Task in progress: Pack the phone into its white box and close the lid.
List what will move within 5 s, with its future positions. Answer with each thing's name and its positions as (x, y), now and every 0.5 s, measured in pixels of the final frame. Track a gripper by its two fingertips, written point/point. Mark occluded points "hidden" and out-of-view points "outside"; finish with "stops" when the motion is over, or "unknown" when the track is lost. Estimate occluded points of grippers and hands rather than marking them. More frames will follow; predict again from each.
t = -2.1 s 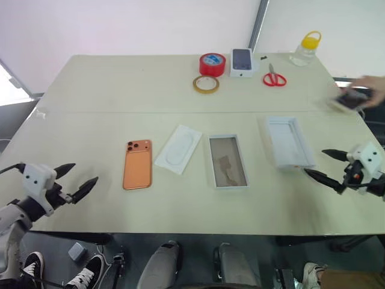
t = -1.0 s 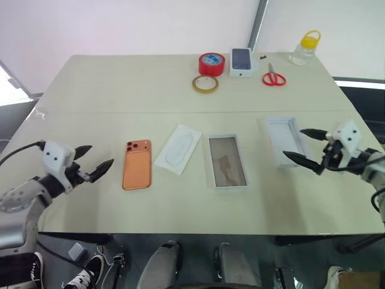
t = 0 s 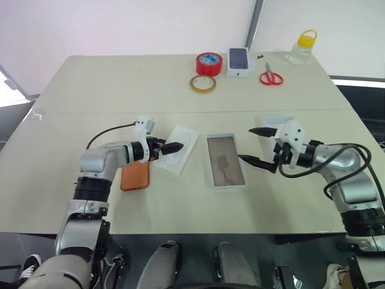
white moulded insert tray: (178, 149) (185, 155) (183, 147) (181, 137) (180, 126) (194, 135) (208, 144) (210, 147) (210, 146) (207, 147) (200, 148)
white box base with brown interior: (227, 161) (227, 161) (224, 159) (220, 156) (212, 149) (211, 149) (209, 148) (209, 148) (209, 148) (206, 148) (200, 149)
left gripper: (170, 143)/(183, 145) (180, 154)/(183, 153) (176, 147)/(179, 145) (172, 137)/(174, 135) (170, 127)/(171, 125) (184, 133)/(186, 131) (199, 140)/(201, 137) (184, 139)/(196, 139) (155, 135)/(174, 144) (134, 129)/(155, 142) (133, 132)/(153, 143)
right gripper: (248, 130)/(238, 155) (249, 129)/(238, 154) (239, 143)/(231, 162) (226, 161)/(222, 171) (211, 171)/(209, 174) (225, 151)/(220, 162) (240, 131)/(231, 150) (229, 131)/(223, 145) (209, 138)/(209, 140) (199, 144)/(199, 147) (192, 150)/(192, 152)

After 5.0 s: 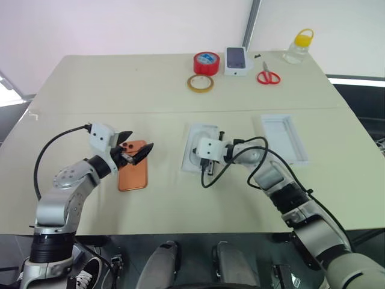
white moulded insert tray: (200, 148) (203, 155) (206, 161) stops
white box base with brown interior: (200, 149) (203, 157) (206, 163) stops
left gripper: (133, 132)/(153, 143) (132, 131)/(153, 143) (124, 140)/(142, 147) (114, 158)/(127, 155) (122, 164)/(134, 158) (133, 163)/(144, 156) (143, 163)/(149, 158) (144, 165)/(151, 161) (144, 166)/(152, 161) (145, 171)/(149, 169) (145, 170)/(148, 168)
right gripper: (192, 150)/(192, 152) (201, 163)/(201, 165) (188, 164)/(189, 166) (159, 152)/(159, 154) (150, 159)/(150, 161) (151, 160)/(151, 161) stops

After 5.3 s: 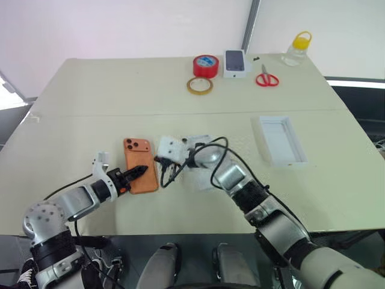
orange phone: (140, 166) (139, 160) (142, 155) (144, 154) (147, 149) (149, 144) (160, 143) (176, 146) (187, 152) stops
white moulded insert tray: (206, 161) (206, 161) (206, 161) (204, 161) (196, 158) (188, 156) stops
white box base with brown interior: (206, 163) (206, 163) (206, 163) (204, 162) (196, 160) (188, 157) stops
left gripper: (145, 169)/(148, 167) (146, 162)/(148, 160) (148, 157)/(151, 155) (150, 157)/(152, 154) (153, 152)/(155, 150) (156, 147)/(158, 145) (167, 146)/(169, 144) (181, 150)/(184, 148) (195, 152)/(199, 149) (191, 153)/(196, 150) (180, 155)/(189, 152)
right gripper: (154, 158)/(154, 160) (188, 161)/(188, 187) (208, 179)/(210, 195) (206, 179)/(207, 192) (196, 178)/(197, 187) (187, 177)/(186, 182) (189, 166)/(188, 181) (217, 140)/(211, 164) (223, 138)/(217, 162) (218, 139)/(212, 164) (216, 139)/(210, 163)

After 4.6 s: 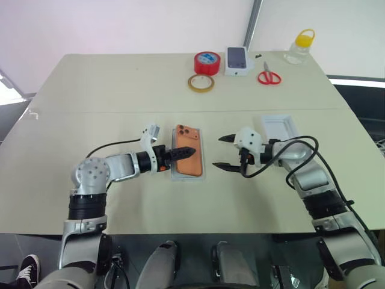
orange phone: (188, 151) (187, 152) (186, 153) (188, 154) (213, 153) (234, 152) stops
white moulded insert tray: (188, 154) (188, 154) (188, 154) (188, 154) (214, 153) (234, 152) stops
white box base with brown interior: (188, 155) (188, 155) (188, 155) (188, 155) (214, 154) (234, 154) stops
left gripper: (190, 154)/(196, 150) (177, 155)/(185, 151) (149, 157)/(155, 143) (165, 158)/(168, 154) (196, 157)/(197, 155) (217, 156)/(218, 155) (219, 155)/(220, 154) (211, 151)/(212, 150) (188, 144)/(191, 146) (163, 134)/(178, 151) (160, 136)/(172, 160)
right gripper: (218, 140)/(212, 164) (216, 139)/(210, 162) (214, 142)/(209, 156) (210, 150)/(209, 154) (231, 152)/(231, 153) (250, 150)/(250, 152) (253, 150)/(253, 152) (253, 151)/(253, 153) (262, 149)/(260, 152) (272, 122)/(255, 135) (267, 124)/(261, 145)

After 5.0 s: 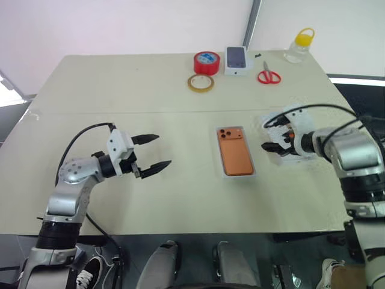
white box lid with orange phone picture: (288, 140) (288, 140) (288, 140) (287, 139) (263, 110) (224, 100) (205, 133) (204, 140) (215, 143) (227, 147) (225, 146)
left gripper: (159, 136)/(171, 161) (164, 137)/(176, 162) (161, 140)/(176, 163) (161, 139)/(176, 162) (162, 134)/(177, 158) (163, 132)/(179, 154) (172, 136)/(183, 149) (191, 141)/(194, 145) (202, 141)/(203, 143) (209, 139)/(210, 141) (203, 136)/(204, 138)
right gripper: (267, 125)/(261, 146) (267, 140)/(259, 150) (266, 140)/(258, 145) (263, 136)/(260, 137) (249, 113)/(247, 112) (217, 106)/(214, 104) (201, 137)/(198, 134) (200, 140)/(196, 137) (220, 135)/(216, 130) (247, 129)/(243, 124) (253, 132)/(251, 130)

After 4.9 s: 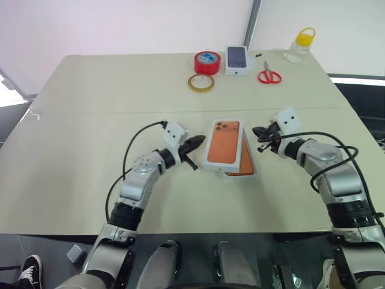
white box lid with orange phone picture: (224, 146) (225, 146) (230, 147) (236, 148) (237, 149) (240, 151) stops
left gripper: (205, 136)/(206, 137) (195, 137)/(196, 138) (205, 142)/(206, 144) (215, 148)/(216, 149) (218, 150)/(219, 151) (220, 151)/(221, 153) (221, 155)/(222, 156) (220, 153)/(222, 154) (220, 151)/(221, 152) (218, 151)/(220, 152) (212, 139)/(214, 140)
right gripper: (254, 131)/(252, 129) (247, 135)/(246, 134) (251, 138)/(250, 138) (254, 140)/(254, 141) (255, 140)/(255, 142) (257, 142)/(257, 144) (259, 144)/(259, 146) (258, 147)/(258, 149) (257, 147)/(257, 149) (256, 150)/(256, 152) (263, 140)/(263, 141)

